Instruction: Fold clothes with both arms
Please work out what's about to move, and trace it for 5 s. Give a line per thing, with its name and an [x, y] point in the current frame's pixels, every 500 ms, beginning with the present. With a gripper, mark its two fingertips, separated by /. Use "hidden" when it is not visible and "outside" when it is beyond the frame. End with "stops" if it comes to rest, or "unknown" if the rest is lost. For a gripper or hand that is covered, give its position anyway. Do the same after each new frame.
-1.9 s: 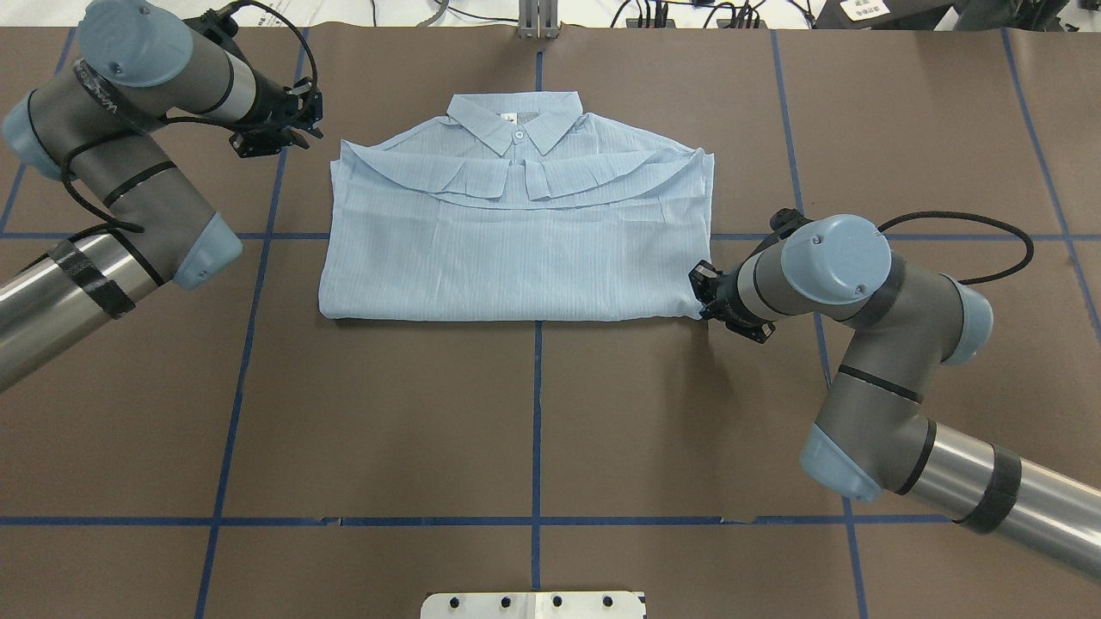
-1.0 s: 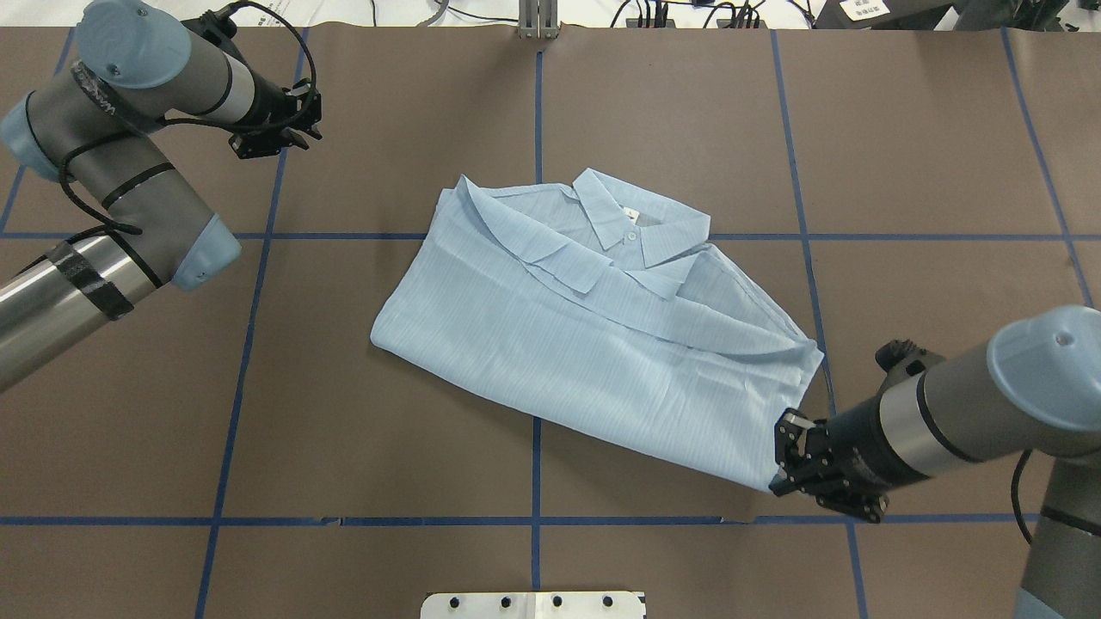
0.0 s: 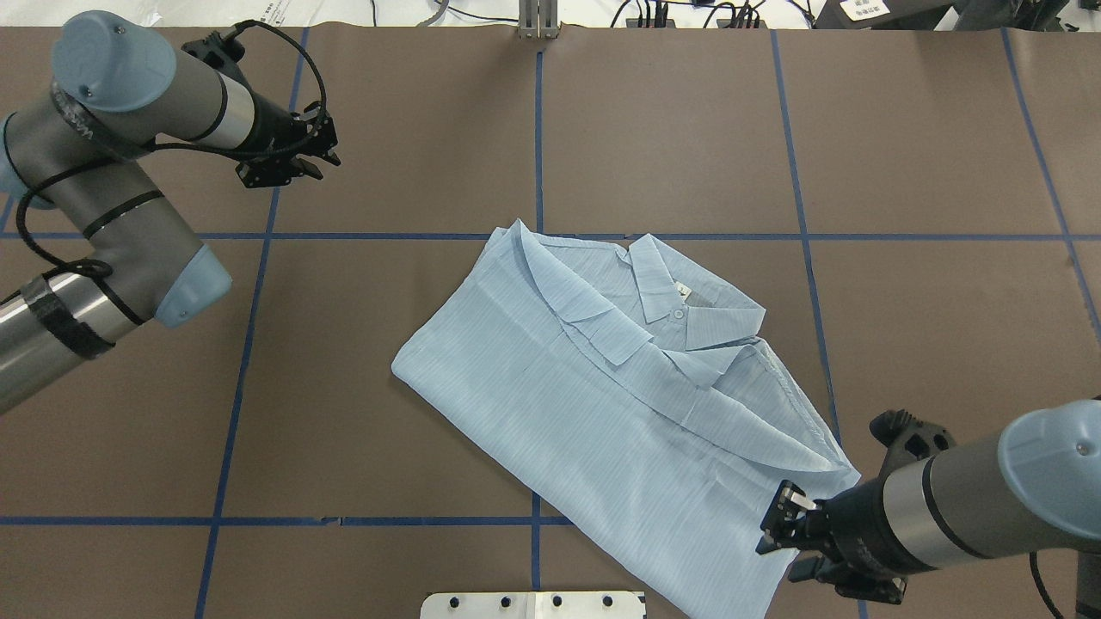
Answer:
light blue collared shirt: [628, 413] [628, 413] [628, 413] [628, 413] [628, 413] [610, 394] [577, 361] [545, 330] stops
robot's left gripper: [324, 178]/[340, 166] [363, 287]/[398, 263] [385, 355]/[418, 332] [398, 393]/[430, 369] [406, 396]/[430, 378] [414, 376]/[414, 376] [395, 279]/[395, 279] [418, 165]/[418, 165] [415, 153]/[430, 143] [359, 186]/[382, 171] [311, 200]/[336, 185]
robot's right gripper: [764, 549]/[789, 571] [764, 392]/[819, 445] [759, 305]/[811, 352] [761, 289]/[815, 333] [764, 288]/[817, 332] [767, 289]/[821, 333] [765, 291]/[819, 334] [739, 301]/[793, 343] [695, 299]/[747, 338] [632, 331]/[686, 365] [575, 400]/[640, 409]

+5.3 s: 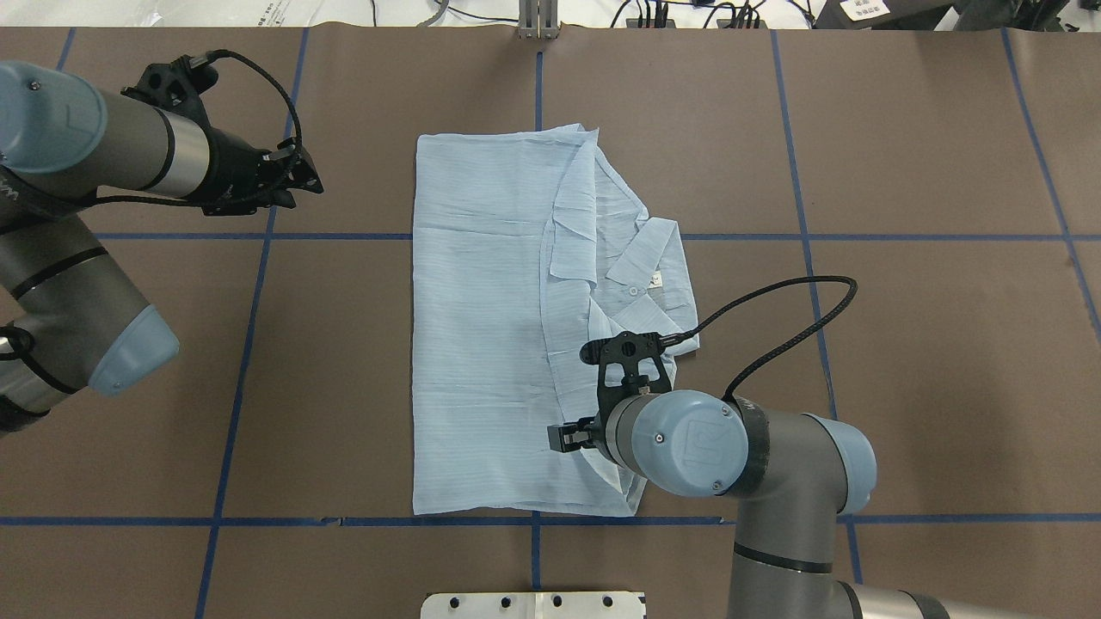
robot's right gripper: [570, 429]/[635, 420] [575, 448]/[633, 417] [582, 456]/[638, 423] [599, 451]/[654, 416] [672, 448]/[727, 413] [705, 450]/[762, 416] [651, 418]/[709, 387] [612, 387]/[669, 359] [638, 344]/[695, 317] [692, 332]/[749, 305] [665, 339]/[729, 330]

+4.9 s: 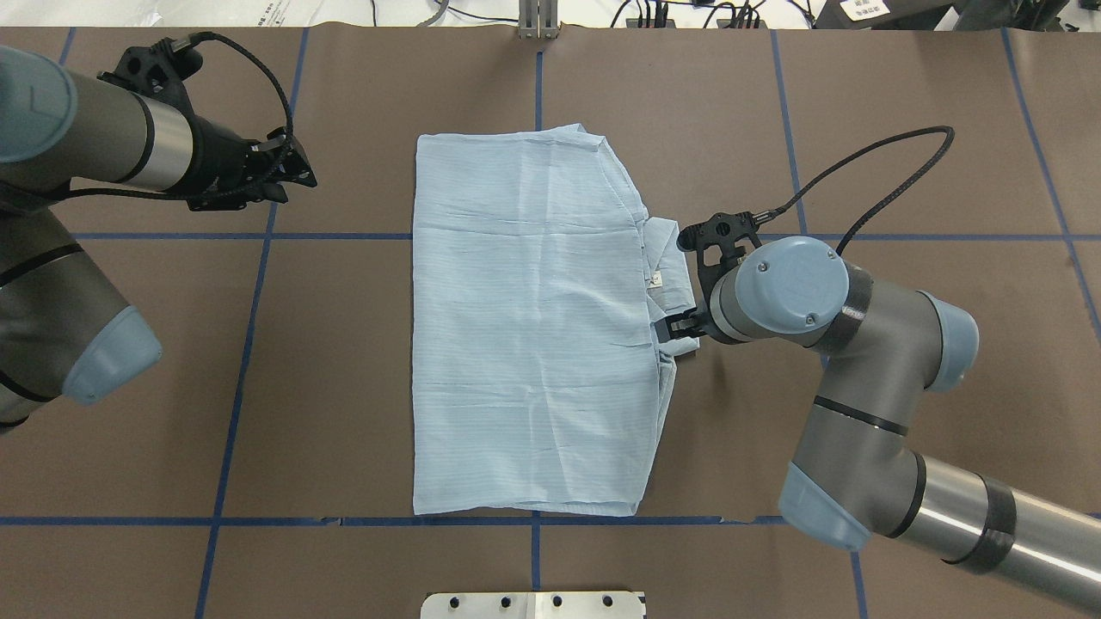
robot's left gripper: [287, 194]/[314, 180] [286, 194]/[313, 180] [285, 194]/[312, 180] [285, 195]/[312, 180] [285, 195]/[312, 180] [285, 195]/[312, 180] [285, 194]/[311, 179] [284, 191]/[309, 177] [279, 194]/[305, 180] [299, 214]/[323, 196] [362, 328]/[384, 305]
robot's right gripper: [677, 331]/[739, 314] [631, 372]/[696, 388] [607, 417]/[658, 464] [605, 457]/[649, 511] [604, 469]/[648, 522] [607, 471]/[650, 523] [615, 480]/[644, 515] [620, 490]/[636, 510] [625, 494]/[626, 495] [626, 486]/[627, 486] [629, 485]/[629, 485]

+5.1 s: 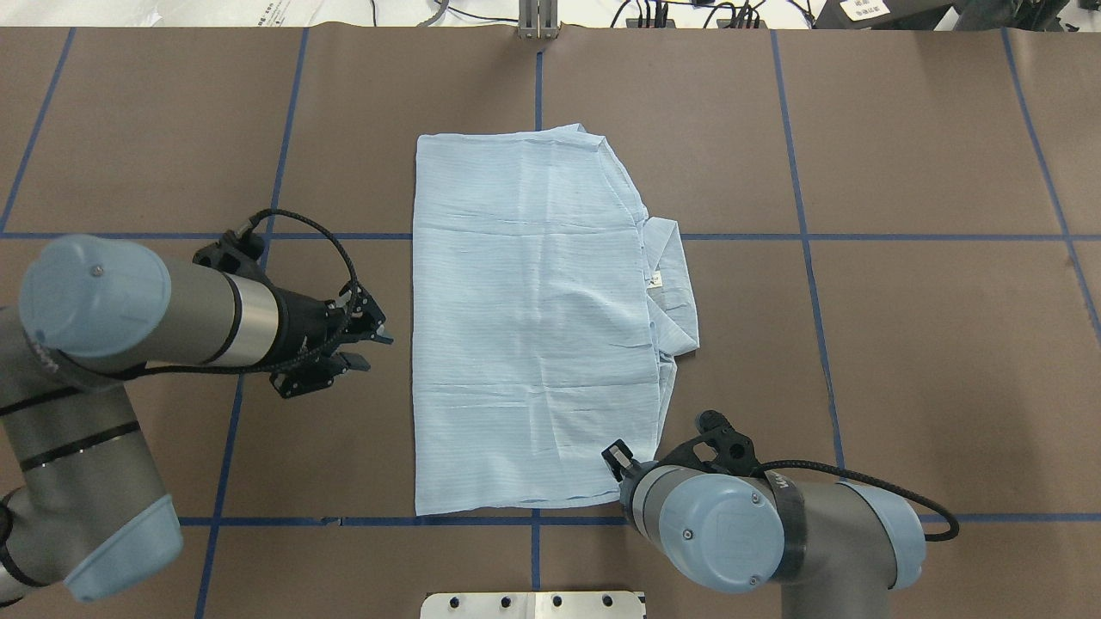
robot's left gripper: [367, 360]/[388, 337] [388, 439]/[409, 412] [397, 473]/[420, 446] [404, 509]/[427, 481] [411, 526]/[434, 499] [416, 525]/[439, 498] [416, 518]/[438, 491] [415, 517]/[437, 492] [425, 507]/[429, 502] [433, 505]/[433, 505] [444, 507]/[444, 507]

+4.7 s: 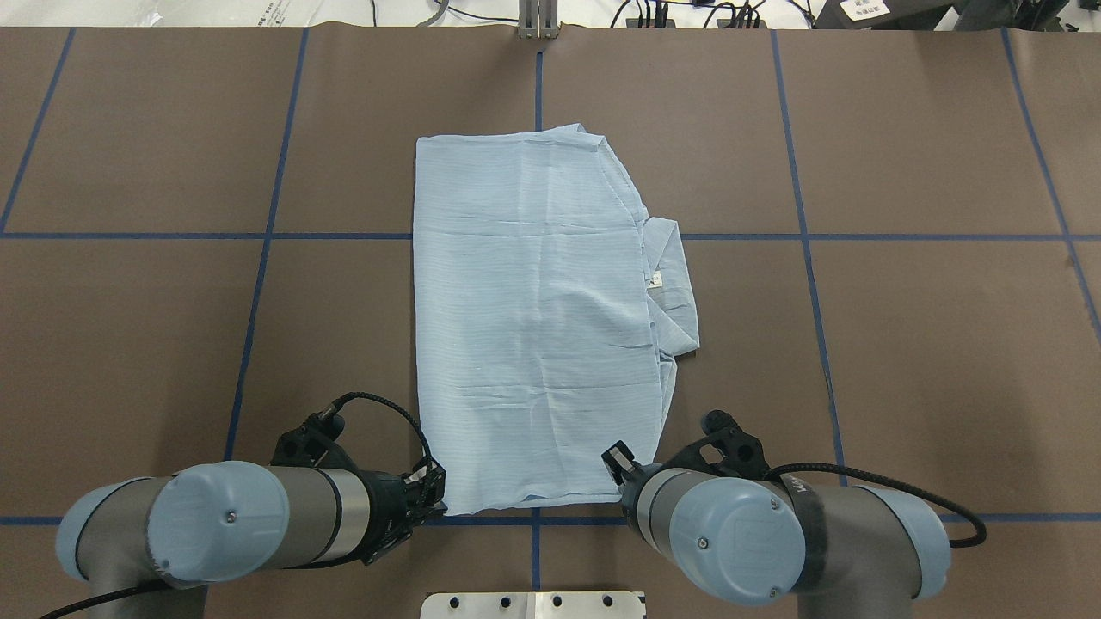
light blue collared shirt: [542, 323] [545, 339] [547, 337] [549, 334] [547, 300] [547, 288] [544, 276] [544, 265] [543, 256] [541, 250] [540, 248]
robot's left gripper: [439, 506]/[439, 506] [444, 509]/[445, 508] [438, 514]/[439, 514] [429, 460]/[430, 459] [423, 361]/[423, 361] [423, 287]/[424, 286] [423, 218]/[423, 218] [427, 177]/[427, 177] [427, 162]/[427, 162] stops
robot's right gripper: [628, 488]/[628, 488] [636, 504]/[636, 504] [643, 517]/[643, 517] [645, 448]/[645, 448] [646, 347]/[646, 348] [647, 288]/[647, 288] [628, 220]/[628, 220] [609, 183]/[609, 183] [601, 169]/[601, 169] stops

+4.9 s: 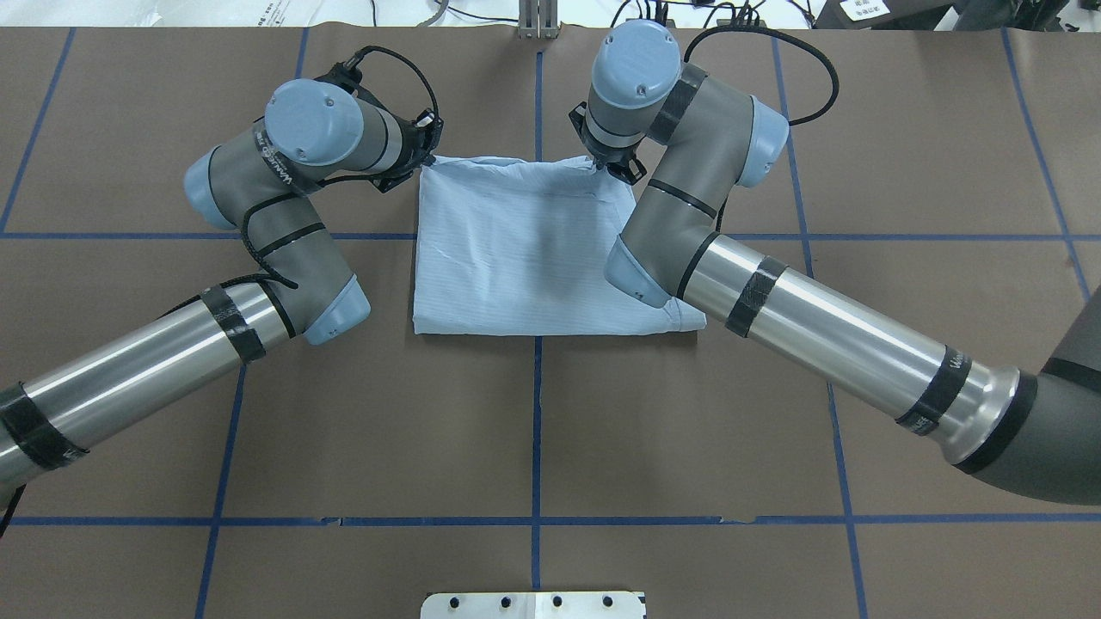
robot's left gripper: [430, 160]/[430, 159] [427, 162]/[428, 162] [410, 164]/[434, 139] [378, 163]/[410, 136] [274, 172]/[321, 163] [123, 150]/[178, 163] outside/[46, 175] outside outside outside outside
robot's right gripper: [602, 164]/[602, 164] [603, 166]/[603, 166] [587, 144]/[616, 173] [627, 125]/[676, 160] [747, 132]/[806, 146] [885, 129]/[946, 123] [993, 114]/[1057, 105] [1039, 150]/outside [1090, 186]/outside outside outside

